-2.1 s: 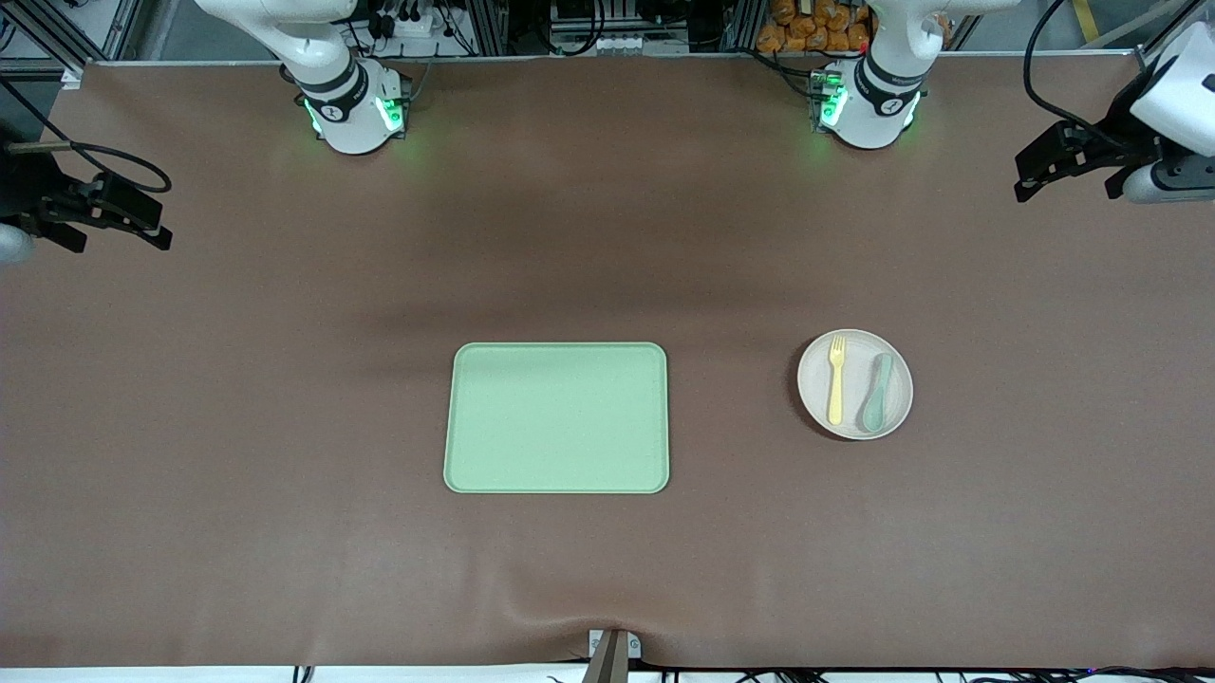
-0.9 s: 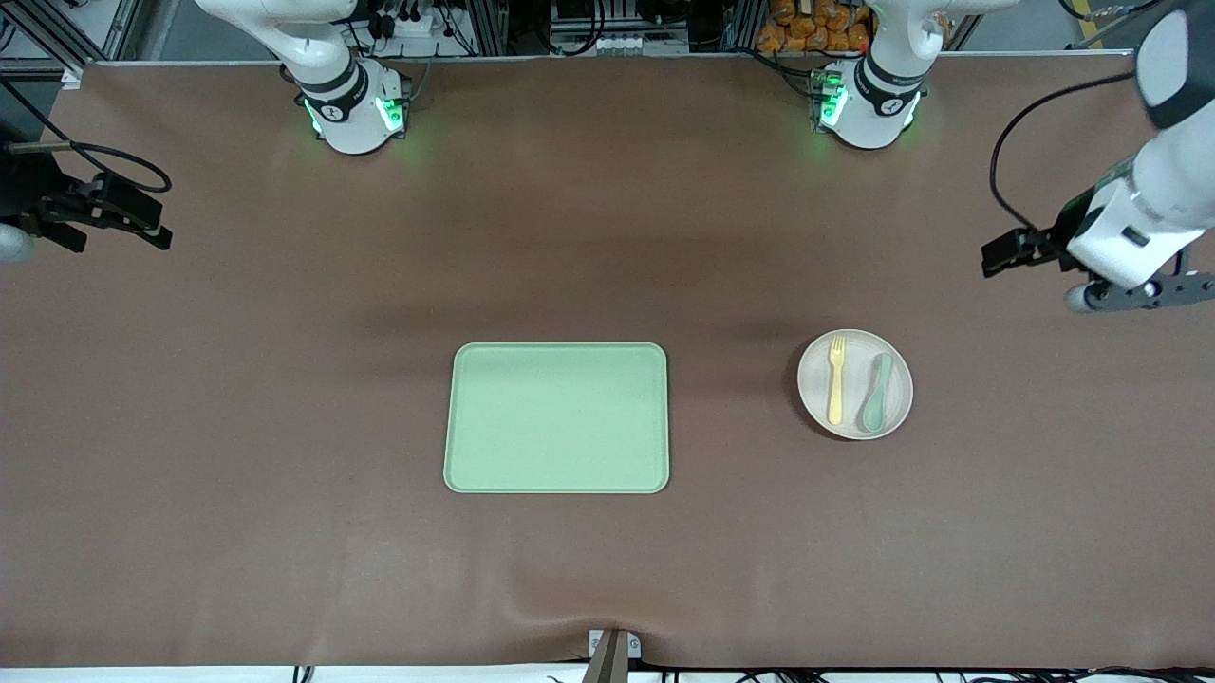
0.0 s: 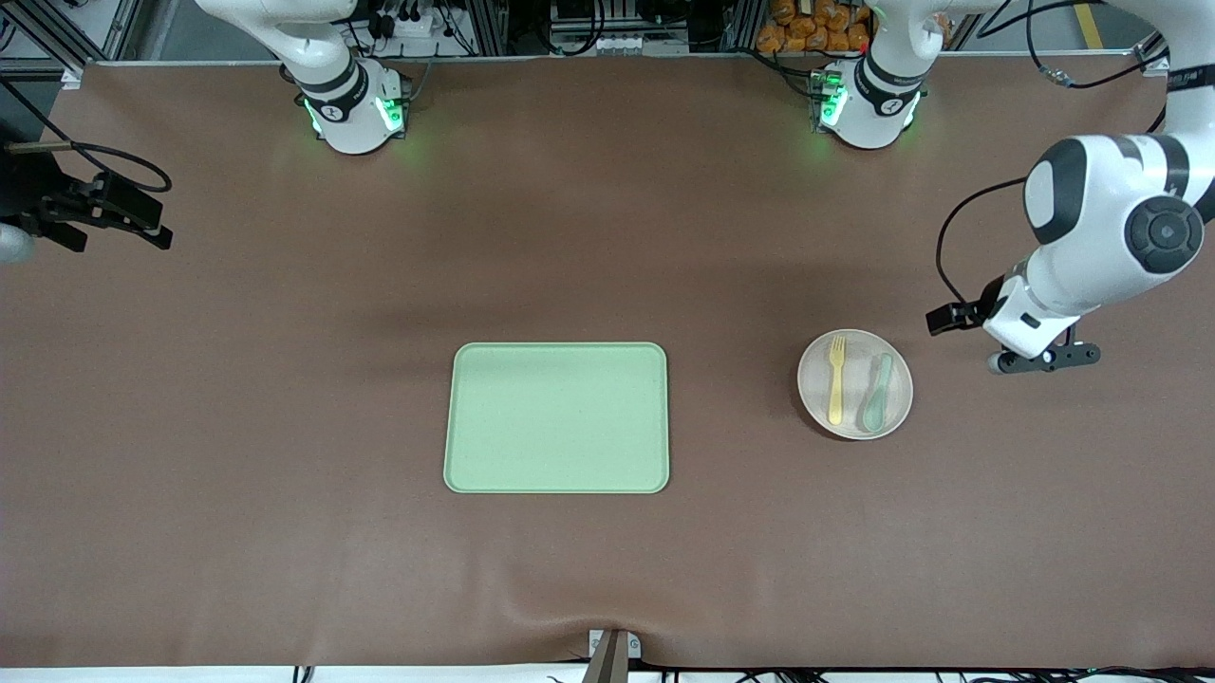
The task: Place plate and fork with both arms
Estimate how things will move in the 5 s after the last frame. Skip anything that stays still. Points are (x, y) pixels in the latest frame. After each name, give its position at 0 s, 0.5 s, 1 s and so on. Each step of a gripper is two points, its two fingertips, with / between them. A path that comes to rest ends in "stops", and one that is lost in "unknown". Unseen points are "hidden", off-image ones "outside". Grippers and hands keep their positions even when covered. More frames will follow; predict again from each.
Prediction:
round beige plate: (854, 385) (854, 385) (854, 385) (854, 385) (854, 385) (854, 385) (851, 389) (841, 395) (799, 409) (707, 412) (642, 413)
yellow fork: (835, 379) (835, 379) (835, 379) (835, 379) (835, 379) (835, 380) (832, 385) (823, 392) (782, 407) (693, 409) (628, 409)
pale green spoon: (877, 393) (877, 393) (877, 393) (877, 393) (877, 393) (877, 393) (875, 397) (867, 402) (826, 413) (736, 417) (669, 419)
right gripper: (932, 332)/(928, 315) (913, 363)/(909, 349) (902, 380)/(899, 365) (904, 386)/(902, 370) (903, 389)/(901, 372) (896, 391)/(896, 376) (894, 391)/(894, 378) (886, 392)/(886, 381) (848, 403)/(848, 394) (760, 407)/(760, 397) (691, 407)/(691, 397)

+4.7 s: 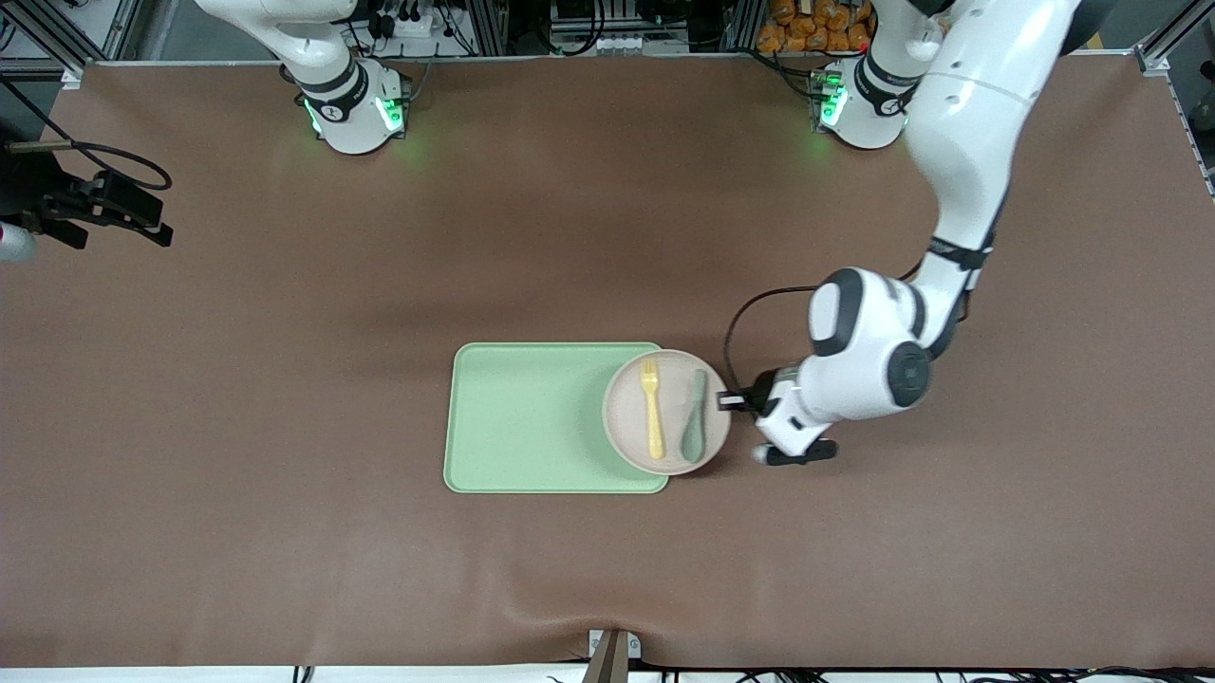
round beige plate: (666, 412) (628, 414) (596, 416) stops
yellow fork: (653, 408) (615, 410) (583, 412) stops
pale green spoon: (695, 417) (655, 419) (621, 422) stops
left gripper: (171, 241)/(161, 209) (173, 242)/(163, 210) (181, 243)/(171, 211) (226, 251)/(219, 217) (322, 293)/(316, 261) (469, 349)/(469, 323) (550, 400)/(550, 380) (586, 409)/(585, 391) (607, 405)/(605, 389) (605, 406)/(599, 395) (598, 409)/(586, 402)
right gripper: (720, 406)/(720, 397) (676, 407)/(676, 397) (640, 410)/(640, 398) (650, 418)/(650, 400) (732, 389)/(730, 367) (886, 327)/(883, 302) (966, 291)/(964, 265) (989, 283)/(989, 255) (994, 283)/(995, 253) (1003, 275)/(1005, 244) (1014, 266)/(1016, 234)

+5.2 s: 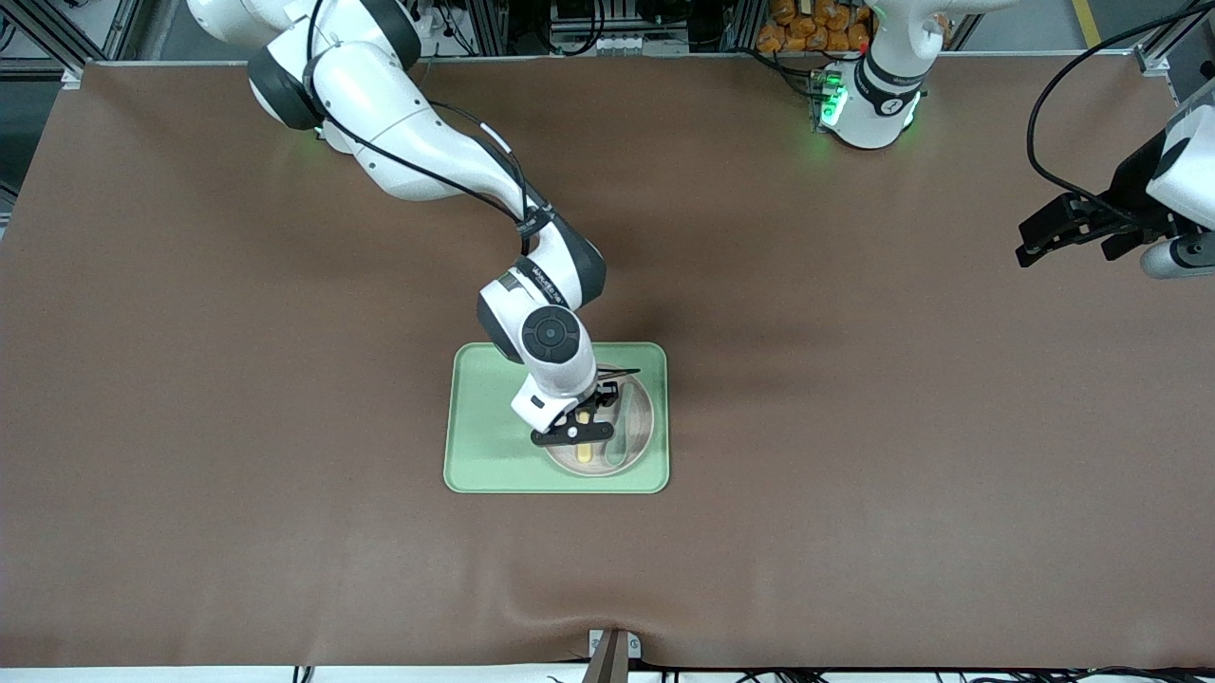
yellow fork: (583, 415) (583, 416) (578, 423) (546, 441) (518, 435) (509, 427) stops
left gripper: (594, 410)/(579, 406) (590, 410)/(579, 407) (585, 416)/(574, 413) (553, 430)/(542, 426) (525, 428)/(514, 424) (516, 419)/(505, 415) (519, 416)/(504, 411) (524, 417)/(516, 401) (453, 402)/(449, 381) (382, 387)/(382, 362) (296, 332)/(295, 302)

